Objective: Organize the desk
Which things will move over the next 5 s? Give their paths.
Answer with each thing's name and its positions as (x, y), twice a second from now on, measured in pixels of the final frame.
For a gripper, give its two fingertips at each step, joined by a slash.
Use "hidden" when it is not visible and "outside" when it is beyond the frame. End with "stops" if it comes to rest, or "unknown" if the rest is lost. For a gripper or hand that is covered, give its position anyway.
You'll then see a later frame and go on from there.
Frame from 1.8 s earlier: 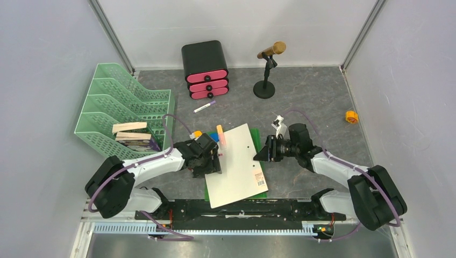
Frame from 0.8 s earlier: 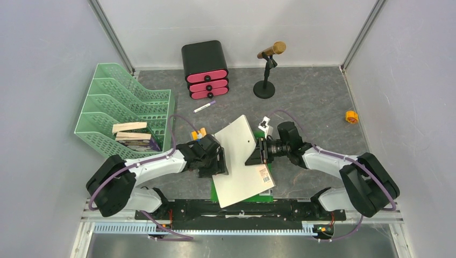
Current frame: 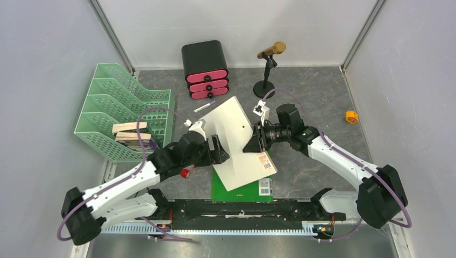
white folder: (237, 143) (238, 133) (240, 128) (241, 123) (238, 122) (233, 127) (228, 139) (229, 148) (230, 150) (231, 148) (232, 146)
red and black stamp: (182, 172) (176, 177) (173, 184) (170, 190) stops
robot's left gripper: (212, 158)/(228, 156) (205, 144)/(223, 143) (205, 146)/(222, 142) (209, 148)/(218, 141) (216, 140)/(220, 137) (216, 139)/(216, 139) (211, 149)/(211, 149) (210, 159)/(210, 159) stops
robot's right gripper: (243, 150)/(245, 148) (247, 142)/(249, 140) (250, 136)/(252, 135) (252, 130)/(254, 130) (250, 130)/(250, 130) (249, 132)/(253, 131) (251, 125)/(260, 121) (249, 122)/(258, 118) (251, 119)/(256, 117) (249, 118)/(250, 118) (248, 118)/(248, 117)

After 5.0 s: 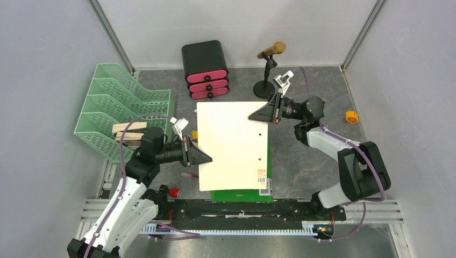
white folder: (232, 146) (234, 155) (239, 128) (241, 112) (231, 92) (218, 86) (200, 93) (176, 88) (156, 87) (144, 93) (138, 95)
robot's left gripper: (210, 158)/(211, 158) (199, 150)/(211, 148) (180, 131)/(195, 130) (176, 135)/(192, 134) (173, 133)/(189, 129) (175, 107)/(190, 103) (183, 98)/(195, 95) (185, 90)/(194, 95) (187, 90)/(194, 97) (189, 93)/(196, 100) (191, 97)/(198, 103)
robot's right gripper: (248, 118)/(248, 117) (245, 126)/(244, 126) (245, 108)/(247, 107) (248, 90)/(250, 88) (243, 62)/(245, 59) (230, 70)/(231, 67) (213, 71)/(214, 68) (189, 71)/(190, 68) (167, 68)/(168, 65) (153, 81)/(155, 78) (149, 80)/(150, 76)

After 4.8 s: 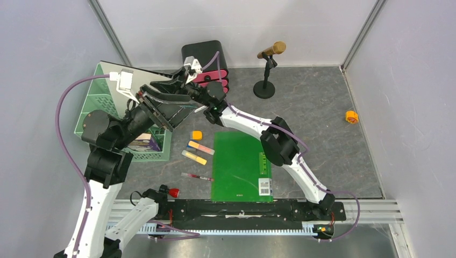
white folder: (140, 96) (135, 95) (130, 102) (128, 108) (127, 111) stops
robot's left gripper: (191, 96)/(198, 102) (191, 99)/(199, 105) (192, 103)/(199, 109) (190, 104)/(197, 109) (188, 106)/(196, 111) (185, 116)/(194, 119) (188, 136)/(199, 135) (190, 155)/(204, 147) (199, 169)/(216, 164) (209, 171)/(226, 169) (217, 169)/(231, 166)
robot's right gripper: (150, 82)/(152, 78) (146, 82)/(148, 78) (142, 94)/(143, 90) (142, 105)/(147, 91) (147, 106)/(155, 89) (181, 98)/(191, 83) (217, 108)/(229, 100) (248, 135)/(264, 132) (267, 153)/(283, 151) (265, 155)/(279, 152) (261, 155)/(272, 154)

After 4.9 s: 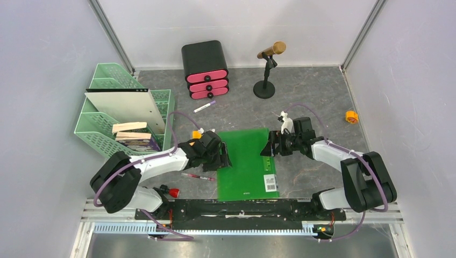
green folder: (246, 165) (247, 163) (248, 163) (250, 162) (252, 162) (251, 162) (251, 154) (251, 151) (250, 149) (250, 151) (253, 154)
robot's left gripper: (217, 169)/(231, 166) (218, 169)/(231, 166) (220, 167)/(233, 164) (224, 168)/(234, 165) (226, 168)/(236, 165) (226, 168)/(236, 165) (226, 168)/(236, 165) (227, 169)/(237, 167) (229, 171)/(238, 169) stops
robot's right gripper: (261, 155)/(272, 154) (263, 153)/(273, 154) (268, 155)/(280, 156) (267, 155)/(276, 156) (266, 156)/(274, 156) (263, 157)/(272, 158) (262, 138)/(269, 138) (259, 132)/(266, 131) (256, 130)/(261, 128) (254, 130)/(258, 128) (251, 133)/(255, 129)

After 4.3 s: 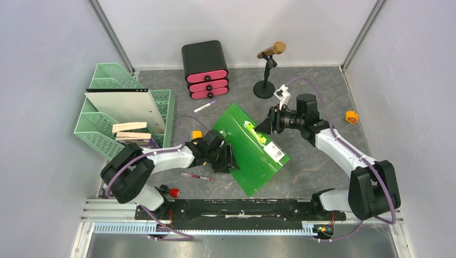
green folder: (249, 150) (252, 153) (254, 155) (257, 159) (260, 163) (261, 164) (261, 159) (259, 140) (252, 120) (237, 113) (231, 123)
robot's left gripper: (229, 172)/(239, 170) (230, 173)/(239, 171) (231, 175)/(240, 172) (231, 177)/(241, 175) (231, 177)/(242, 174) (231, 177)/(242, 173) (231, 175)/(242, 172) (228, 156)/(243, 151) (215, 140)/(226, 130) (212, 137)/(218, 128) (218, 129)/(218, 129)
robot's right gripper: (254, 131)/(259, 128) (253, 131)/(257, 129) (253, 138)/(258, 134) (267, 152)/(275, 150) (272, 155)/(280, 155) (273, 159)/(278, 160) (270, 162)/(271, 163) (268, 137)/(270, 137) (259, 118)/(260, 119) (251, 110)/(250, 112) (247, 120)/(248, 121)

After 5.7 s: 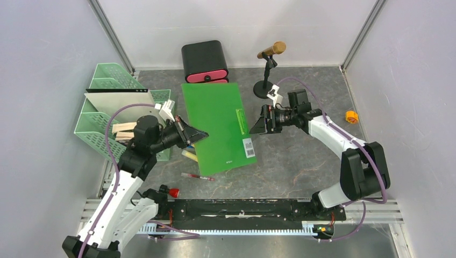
green folder: (219, 128) (224, 137) (227, 137) (225, 137) (222, 138) (223, 139) (227, 135) (222, 108) (217, 86) (219, 80) (223, 90)
orange-pink highlighter: hidden hidden hidden hidden hidden hidden (200, 149) (203, 142) stops
robot's left gripper: (207, 134)/(207, 134) (209, 145)/(209, 145) (213, 144)/(213, 144) (208, 145)/(208, 145) (202, 147)/(203, 147) (190, 145)/(204, 142) (166, 133)/(185, 130) (156, 145)/(176, 140) (155, 156)/(176, 150) (168, 141)/(187, 137) (180, 132)/(197, 126)
robot's right gripper: (250, 132)/(259, 132) (250, 130)/(259, 130) (244, 117)/(249, 117) (244, 112)/(246, 112) (243, 113)/(244, 113) (243, 114)/(243, 113) (243, 113)/(244, 112) (236, 87)/(237, 86) (234, 68)/(236, 67) (239, 70)/(240, 69) (241, 79)/(242, 78)

